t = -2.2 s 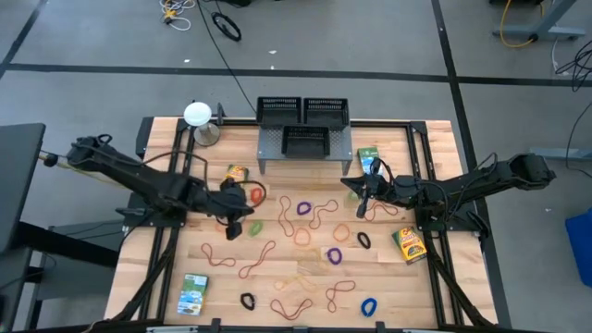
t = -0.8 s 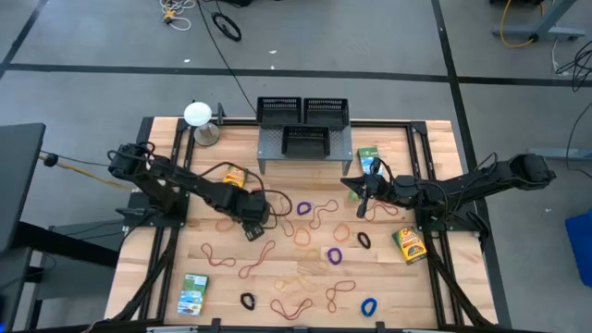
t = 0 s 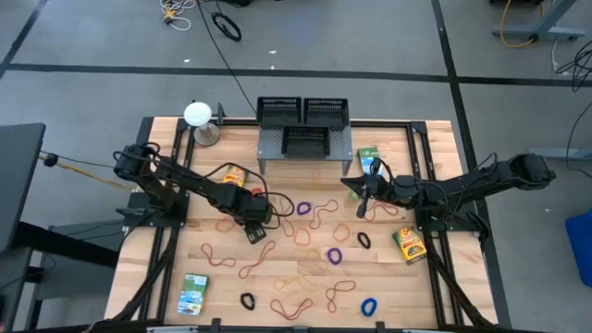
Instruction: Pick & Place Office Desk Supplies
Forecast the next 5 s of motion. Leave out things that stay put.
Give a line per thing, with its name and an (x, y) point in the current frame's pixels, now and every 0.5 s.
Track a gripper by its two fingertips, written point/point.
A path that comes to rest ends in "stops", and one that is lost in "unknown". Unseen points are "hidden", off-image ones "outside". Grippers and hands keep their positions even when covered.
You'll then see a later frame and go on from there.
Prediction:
green hair tie: hidden hidden hidden hidden (298, 203) (298, 199) (299, 196) (300, 196) (300, 195) (306, 196) (316, 157)
robot's left gripper: (252, 220)/(256, 227) (252, 222)/(254, 226) (263, 217)/(263, 218) (282, 200)/(282, 201) (299, 199)/(299, 200) (300, 193)/(300, 194) (299, 194)/(300, 194) (299, 194)/(300, 194) (300, 193)/(300, 195) (286, 191)/(288, 201) (279, 190)/(281, 199)
robot's right gripper: (340, 180)/(341, 180) (340, 180)/(341, 180) (340, 180)/(341, 180) (340, 180)/(341, 180) (340, 178)/(340, 178) (333, 191)/(333, 190) (303, 202)/(307, 197) (299, 197)/(303, 192) (300, 197)/(301, 195) (306, 200)/(306, 199) (324, 162)/(325, 161)

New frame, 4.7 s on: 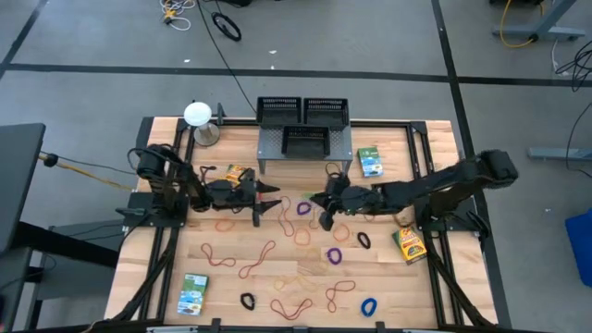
green hair tie: (309, 196) (320, 130) (323, 108) (324, 109) hidden (334, 115) stops
robot's left gripper: (280, 189)/(281, 201) (280, 191)/(281, 199) (280, 191)/(281, 199) (280, 191)/(281, 199) (279, 190)/(280, 198) (284, 204)/(284, 204) (291, 222)/(291, 222) stops
robot's right gripper: (311, 196)/(311, 195) (328, 127)/(328, 126) (323, 109)/(324, 109) (327, 110)/(330, 107) (334, 105)/(338, 101) (338, 155)/(338, 154) (341, 200)/(341, 199) (356, 221)/(358, 216) (378, 209)/(380, 200) stops

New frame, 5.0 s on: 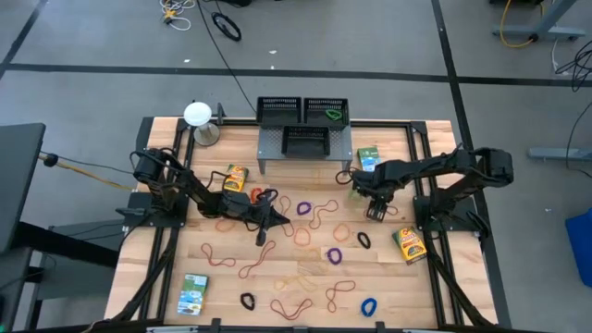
red rubber band: (380, 210) (380, 210) hidden (380, 210) hidden hidden (315, 223) (311, 225) (308, 225) (299, 192) (287, 150)
robot's left gripper: (290, 222)/(290, 222) (289, 226)/(289, 227) (290, 221)/(289, 224) (289, 223)/(289, 226) (289, 223)/(289, 227) (289, 220)/(289, 224) (301, 218)/(301, 226) (306, 213)/(307, 225) (306, 218)/(306, 218) (293, 205)/(293, 205) (270, 147)/(270, 147)
robot's right gripper: (377, 207)/(380, 200) (377, 210)/(377, 209) (368, 216)/(368, 215) (374, 209)/(372, 199) (376, 211)/(374, 207) (358, 215)/(358, 215) (326, 220)/(326, 220) (317, 220)/(317, 220) (315, 222)/(315, 222) (319, 224)/(320, 217) (316, 220)/(316, 220)

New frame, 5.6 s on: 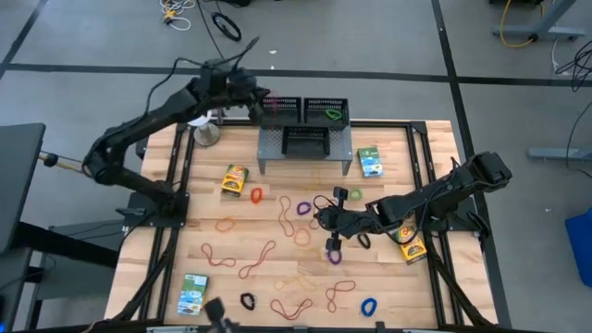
red rubber band: (274, 101) (277, 109) (280, 117) stops
robot's left gripper: (271, 93)/(271, 93) (275, 101)/(276, 104) (268, 97)/(271, 102) (293, 149)/(293, 150) (287, 188)/(287, 188) (281, 194)/(281, 194) (277, 199)/(277, 199) stops
robot's right gripper: (314, 216)/(314, 215) (314, 216)/(314, 215) (314, 216)/(314, 215) (315, 215)/(315, 215) (316, 216)/(316, 215) (324, 225)/(324, 225) (336, 227)/(337, 225) (340, 232)/(344, 224) (341, 249)/(344, 238) (347, 282)/(346, 269) (337, 286)/(333, 277)

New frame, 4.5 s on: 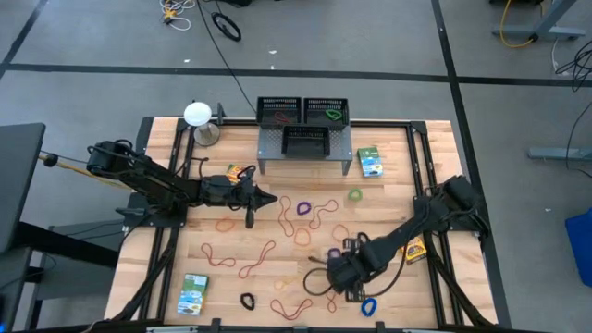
red rubber band: (339, 294) (339, 294) (339, 294) hidden (311, 233) (307, 217) (304, 201) stops
robot's left gripper: (278, 199)/(278, 199) (278, 199)/(278, 200) (277, 201)/(277, 201) (277, 203)/(277, 203) (280, 205)/(280, 206) (281, 196)/(281, 200) (288, 189)/(288, 195) (294, 191)/(296, 204) (303, 188)/(308, 203) (309, 194)/(311, 208) (310, 199)/(311, 204)
robot's right gripper: (347, 282)/(346, 269) (337, 286)/(333, 277) (337, 288)/(334, 283) (328, 271)/(328, 271) (326, 224)/(326, 224) (309, 198)/(309, 198) (304, 187)/(304, 187) (305, 194)/(305, 194) stops

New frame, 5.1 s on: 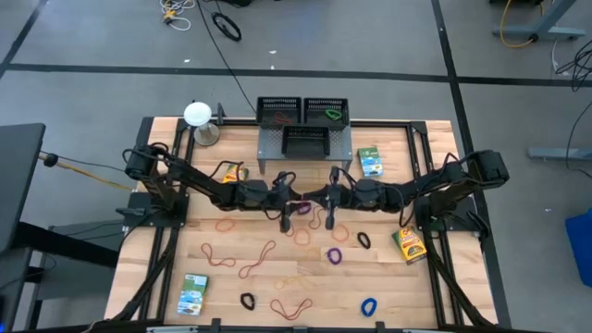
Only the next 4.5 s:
red rubber band: (302, 203) (297, 202) (288, 198) (267, 169) (260, 111) (271, 95) (278, 102) (282, 112) stops
robot's left gripper: (311, 199)/(311, 203) (310, 199)/(310, 199) (290, 190)/(291, 191) (268, 161)/(268, 161) (263, 96)/(263, 96) (273, 80)/(273, 81) (279, 92)/(281, 95) (270, 96)/(275, 104) (265, 91)/(272, 102) (272, 103)/(274, 108)

